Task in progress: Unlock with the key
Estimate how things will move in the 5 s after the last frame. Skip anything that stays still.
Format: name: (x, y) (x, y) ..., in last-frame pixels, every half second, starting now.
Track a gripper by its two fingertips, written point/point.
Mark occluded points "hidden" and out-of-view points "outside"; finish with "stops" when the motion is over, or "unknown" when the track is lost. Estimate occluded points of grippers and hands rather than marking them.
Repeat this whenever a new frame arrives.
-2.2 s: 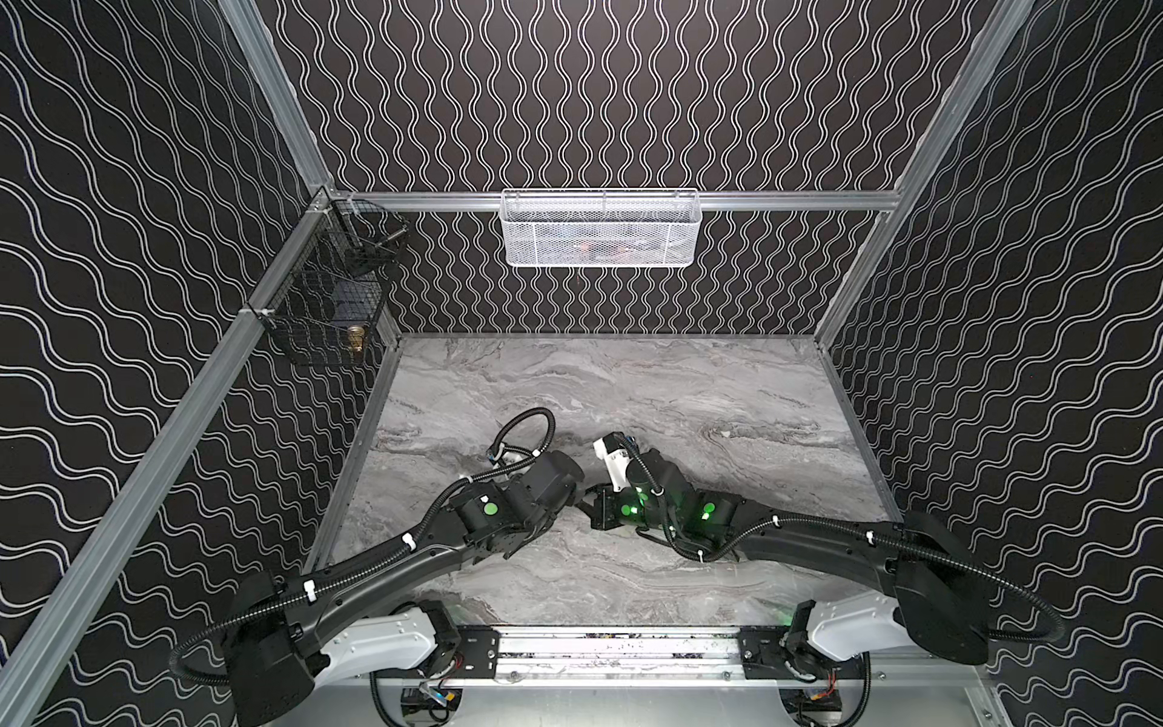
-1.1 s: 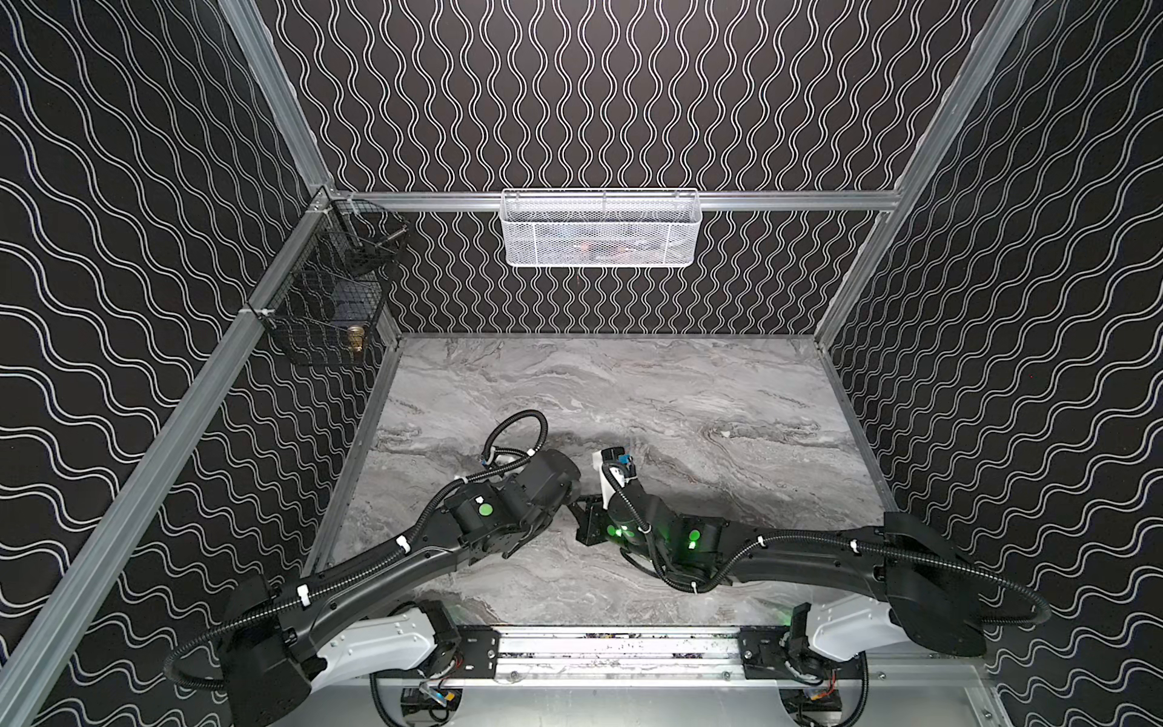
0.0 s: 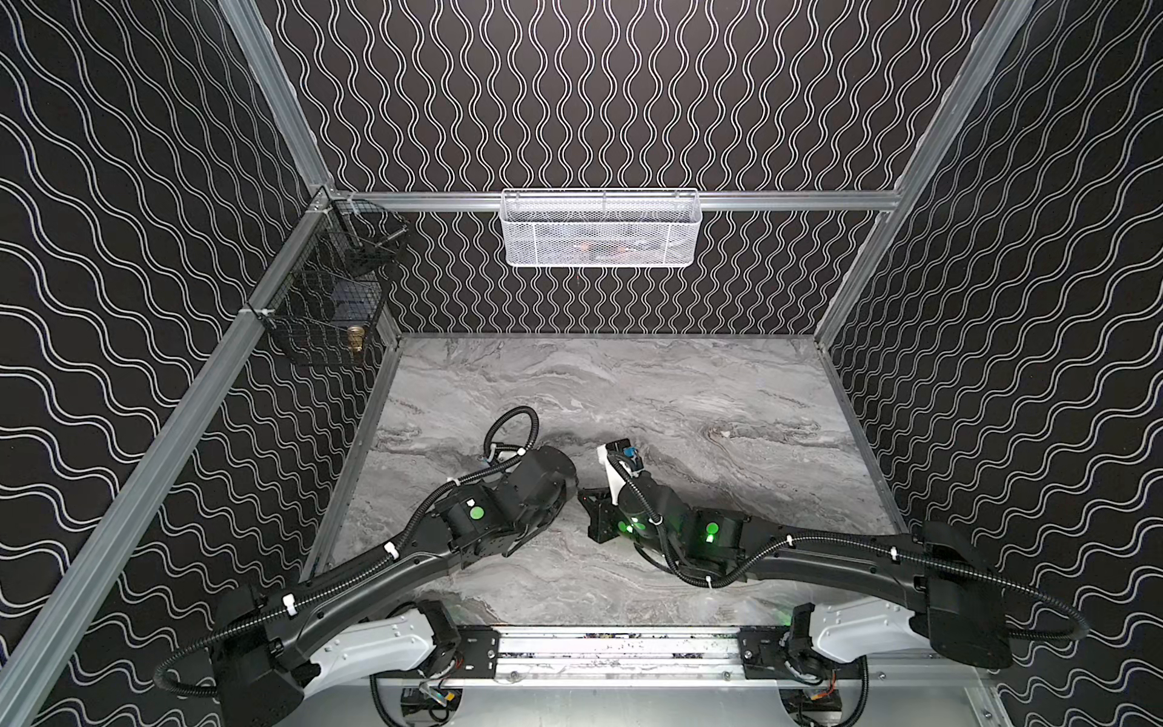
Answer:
right gripper: (576, 496)/(578, 491) (576, 493)/(578, 487) (572, 489)/(574, 483) (569, 487)/(571, 482) (572, 496)/(574, 491) (569, 489)/(571, 484) (566, 483)/(568, 478) stops

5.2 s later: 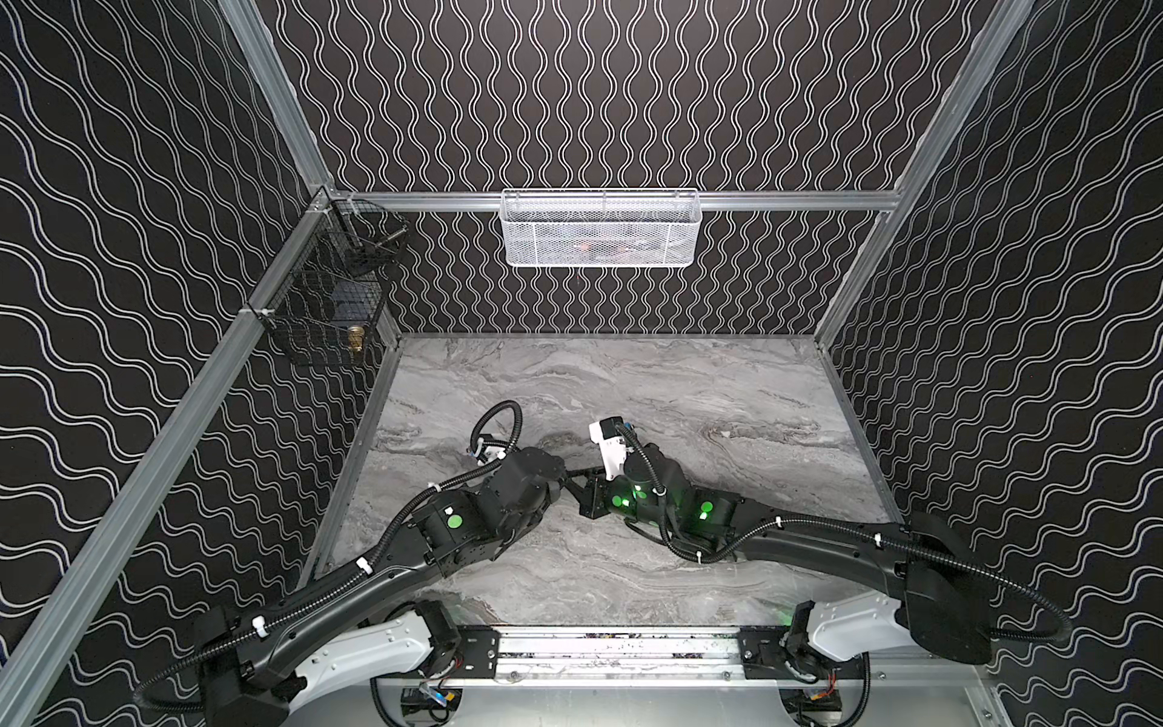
left gripper: (563, 478)/(558, 471) (563, 475)/(557, 468) (567, 470)/(562, 463) (568, 469)/(562, 461) (562, 474)/(553, 466) (558, 474)/(546, 467) (567, 473)/(556, 465) (570, 473)/(559, 466) (577, 475)/(567, 468) (583, 476)/(574, 471) (614, 487)/(605, 480)
right gripper: (560, 478)/(561, 473) (560, 478)/(562, 473) (568, 471)/(570, 466) (571, 469)/(573, 463) (576, 471)/(578, 466) (580, 458)/(582, 452) (560, 455)/(562, 450) (566, 453)/(568, 448) (589, 456)/(591, 450) (612, 458)/(614, 453) (639, 477)/(641, 472)

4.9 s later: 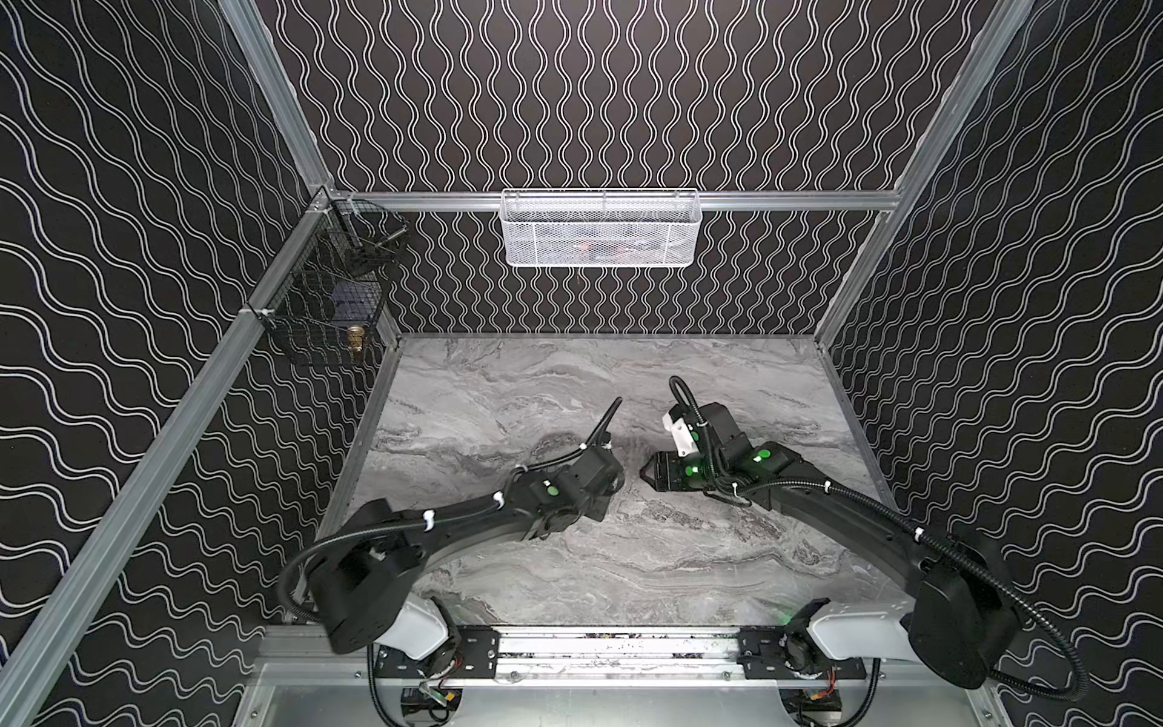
left gripper: (612, 487)/(603, 480) (618, 487)/(611, 480) (620, 489)/(612, 482) (619, 489)/(612, 480) (615, 489)/(611, 476) (605, 489)/(602, 472) (565, 492)/(560, 470) (525, 494)/(518, 467) (506, 505)/(494, 478) (491, 509)/(477, 481) (487, 511)/(471, 483)
right gripper: (638, 476)/(640, 471) (645, 482)/(647, 476) (645, 482)/(647, 476) (643, 481)/(645, 476) (641, 481)/(643, 475) (631, 484)/(633, 478) (590, 505)/(588, 496) (549, 525)/(543, 514) (526, 537)/(519, 526) (519, 540)/(511, 527) (520, 543)/(511, 531)

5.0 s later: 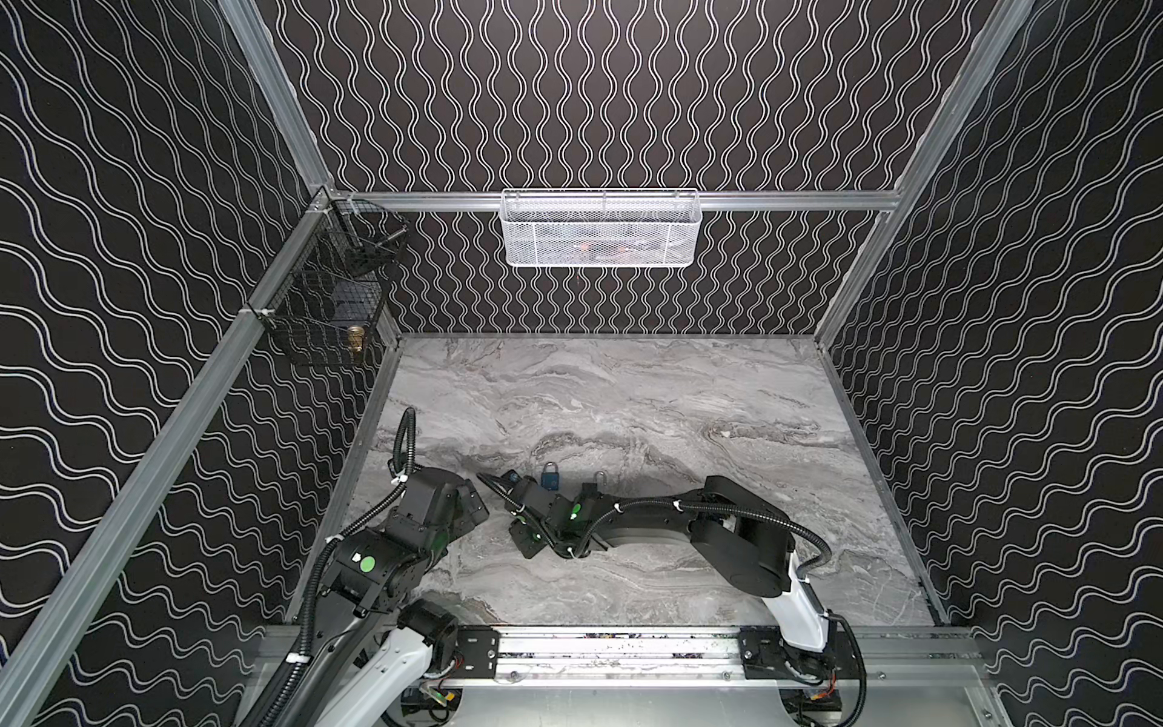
left gripper: (487, 511)/(471, 483) (489, 513)/(472, 485) (491, 511)/(472, 483) (504, 500)/(493, 475) (521, 487)/(521, 465) (554, 482)/(551, 465) (597, 483)/(578, 467) (608, 469)/(591, 454) (609, 463)/(598, 454) (610, 465)/(603, 460) (613, 473)/(606, 468)
right gripper: (520, 543)/(511, 531) (523, 545)/(514, 533) (540, 545)/(531, 533) (559, 511)/(553, 500) (574, 474)/(572, 467) (587, 459)/(588, 452) (598, 451)/(599, 445) (600, 453)/(602, 448) (602, 454)/(604, 449) (604, 458)/(607, 450) (604, 467)/(612, 452)

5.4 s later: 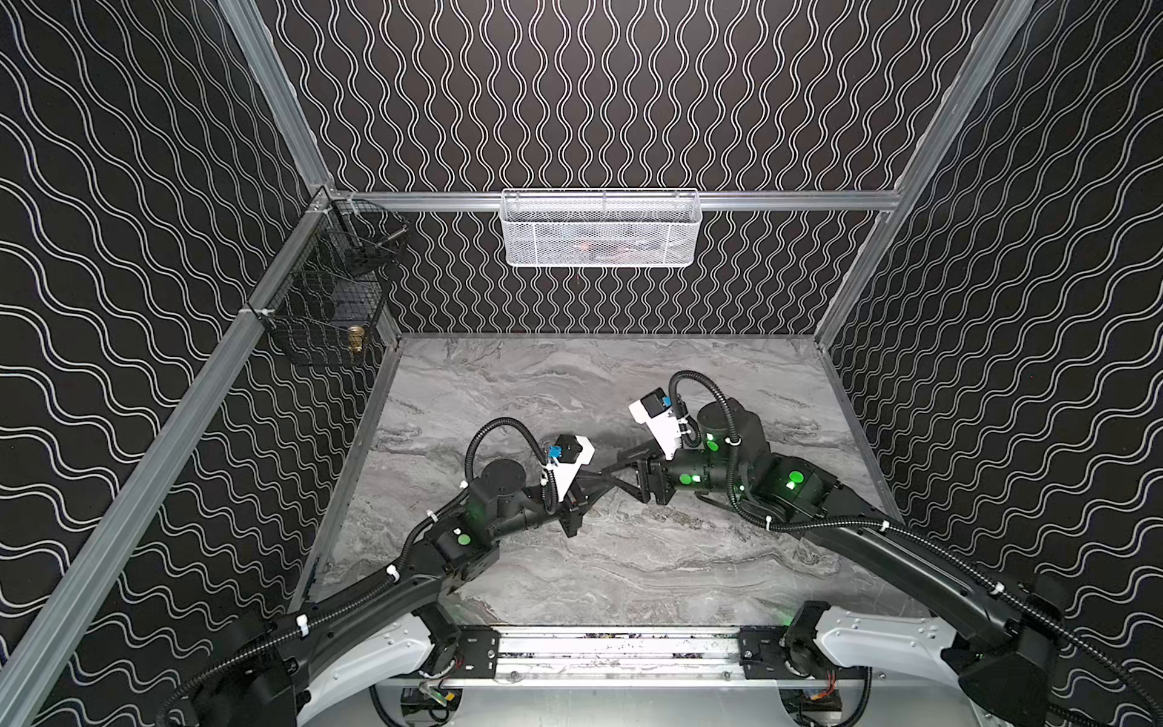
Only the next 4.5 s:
small silver key: hidden hidden hidden hidden (612, 462) (608, 446) (596, 435) stops
left gripper: (616, 480)/(609, 474) (618, 480)/(611, 473) (622, 481)/(613, 474) (622, 482)/(614, 474) (612, 482)/(596, 466) (592, 451)/(580, 446) (592, 433)/(587, 430) stops
right gripper: (605, 474)/(616, 454) (605, 474)/(611, 458) (608, 474)/(611, 465) (609, 472)/(611, 466) (612, 458)/(613, 453) (607, 437)/(608, 432) (600, 426)/(602, 421) stops

